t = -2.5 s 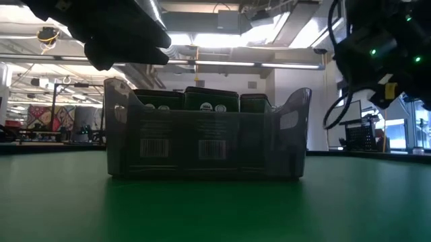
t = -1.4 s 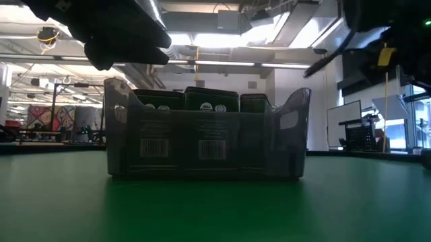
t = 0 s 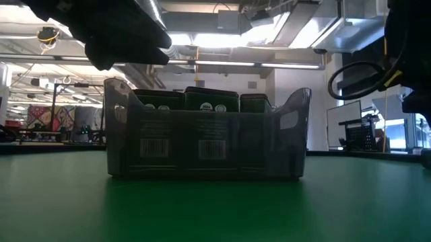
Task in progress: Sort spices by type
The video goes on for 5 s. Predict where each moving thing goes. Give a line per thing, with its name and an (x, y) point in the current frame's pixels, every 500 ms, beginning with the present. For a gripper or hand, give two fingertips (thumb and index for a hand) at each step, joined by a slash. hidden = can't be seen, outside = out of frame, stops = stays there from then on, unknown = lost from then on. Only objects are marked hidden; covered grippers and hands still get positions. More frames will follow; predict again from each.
dark green black pepper tin: (428, 159) (428, 158) (427, 153) (423, 150) (414, 132) (391, 95) (364, 61) (313, 44) (303, 25) (272, 31) (233, 42)
robot's left gripper: (167, 60)/(169, 44) (167, 60)/(168, 44) (167, 60)/(168, 44) (168, 60)/(169, 44) (173, 63)/(176, 48) (180, 63)/(185, 49) (192, 48)/(197, 11) (228, 6)/outside (264, 26)/outside (270, 4)/outside (215, 6)/outside
robot's right gripper: outside outside (423, 152)/outside outside outside/(430, 151) (391, 93)/(377, 102) (343, 51)/(330, 64) (276, 37)/(271, 52) (266, 3)/(260, 24) outside/(255, 9) outside

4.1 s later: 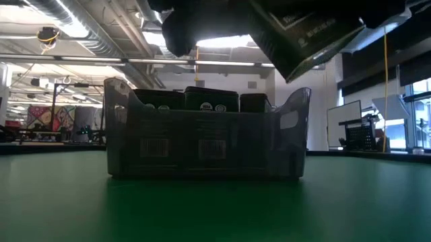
dark green black pepper tin: (303, 22) (264, 33) (225, 44) (240, 104) (243, 124) (243, 128) stops
robot's left gripper: (267, 23)/outside outside (215, 27)/(216, 13) (230, 89)/(234, 85) (232, 89)/(239, 80) (206, 21)/outside (209, 23)/outside (214, 28)/outside (221, 39)/(227, 7) (221, 39)/(227, 8) (215, 33)/(217, 5)
robot's right gripper: outside/(258, 16) outside/(255, 5) outside outside outside outside outside outside outside outside outside

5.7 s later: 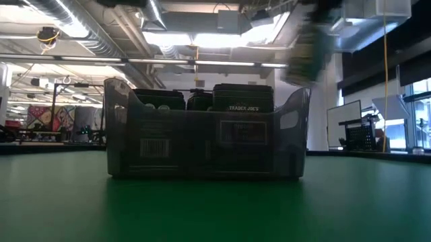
small teal and yellow spice container: (308, 54) (249, 73) hidden hidden hidden hidden hidden hidden hidden hidden hidden
robot's left gripper: outside (140, 34)/(131, 23) (152, 62)/(150, 60) (152, 77)/(152, 79) (153, 77)/(152, 79) (153, 77)/(153, 79) (152, 83)/(149, 79) (163, 69)/(158, 58) (173, 67)/(168, 53) (184, 66)/(182, 50) (184, 66)/(183, 49)
robot's right gripper: (319, 15)/(309, 28) (244, 48)/(244, 50) (226, 87)/(228, 87) (227, 105)/(230, 104) (230, 115)/(238, 116) (230, 118)/(240, 118) (253, 65)/(256, 74) (333, 43)/(318, 58) outside outside outside

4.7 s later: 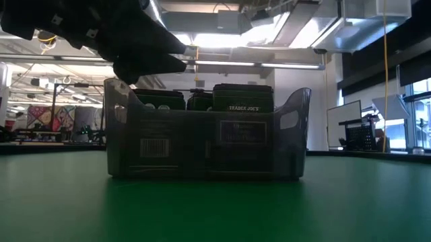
red-lidded spice container: hidden hidden hidden hidden hidden hidden hidden (374, 79) (296, 81) (217, 83) hidden
robot's left gripper: (185, 66)/(183, 49) (183, 65)/(181, 48) (183, 66)/(181, 48) (183, 66)/(182, 48) (183, 66)/(181, 49) (183, 66)/(181, 49) (183, 67)/(182, 49) (184, 60)/(182, 41) (159, 35)/(154, 17) (157, 47)/(153, 31) (157, 48)/(153, 34)
robot's right gripper: outside outside outside outside outside outside outside (402, 75)/(393, 76) (253, 48)/(251, 51) (226, 82)/(225, 83) (229, 109)/(227, 107)

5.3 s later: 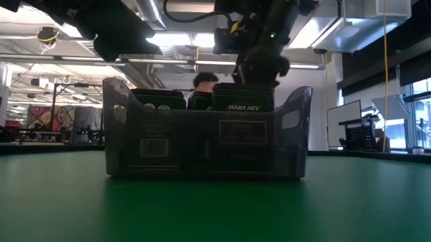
human hand: outside outside outside outside (328, 145)/(333, 148) (361, 149)/(367, 151) (364, 142)/(370, 144) (354, 139)/(359, 141) (341, 137)/(346, 141) outside outside
robot's left gripper: (157, 49)/(153, 34) (165, 52)/(162, 44) (162, 55)/(162, 55) (135, 59)/(135, 59) (124, 55)/(124, 54) (115, 59)/(114, 59) (111, 55)/(110, 55) stops
robot's right gripper: (234, 112)/(231, 109) (279, 83)/(271, 84) (299, 84)/(298, 85) (316, 67)/(315, 67) (334, 65)/(334, 65) (337, 67)/(337, 67) (337, 67)/(337, 68) (337, 69)/(337, 69) stops

